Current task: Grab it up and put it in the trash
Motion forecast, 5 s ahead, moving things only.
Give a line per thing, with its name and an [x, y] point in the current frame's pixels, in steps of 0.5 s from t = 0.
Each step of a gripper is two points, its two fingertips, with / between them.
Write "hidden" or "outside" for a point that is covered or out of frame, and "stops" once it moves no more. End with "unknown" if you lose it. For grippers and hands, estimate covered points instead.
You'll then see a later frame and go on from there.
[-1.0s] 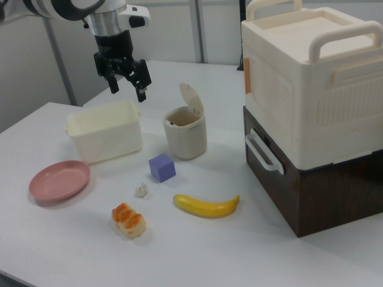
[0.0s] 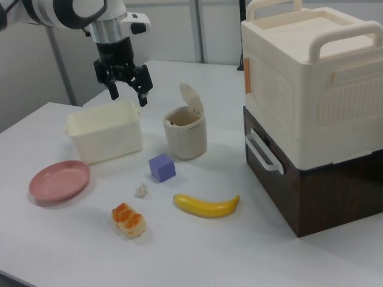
gripper: [144, 104]/[118, 98] [144, 105]/[117, 99] [143, 107]/[117, 101] [143, 108]/[117, 103] [144, 108]/[118, 102] [144, 108]/[118, 102] [137, 122]/[111, 117] [137, 153]/[113, 148] [150, 178]/[126, 175] [150, 183]/[128, 181] [152, 188]/[130, 187]

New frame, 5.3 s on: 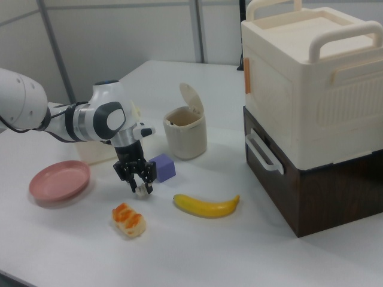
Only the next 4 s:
crumpled white paper ball: [141, 191] [144, 160] [147, 130] [172, 112] hidden hidden hidden hidden hidden
gripper: [151, 191]/[135, 190] [149, 184]/[145, 184] [150, 129]/[146, 128] [177, 105]/[175, 103] [186, 109]/[183, 106] [183, 112]/[173, 100] [159, 129]/[141, 127] [157, 115]/[136, 112] [149, 111]/[125, 107]

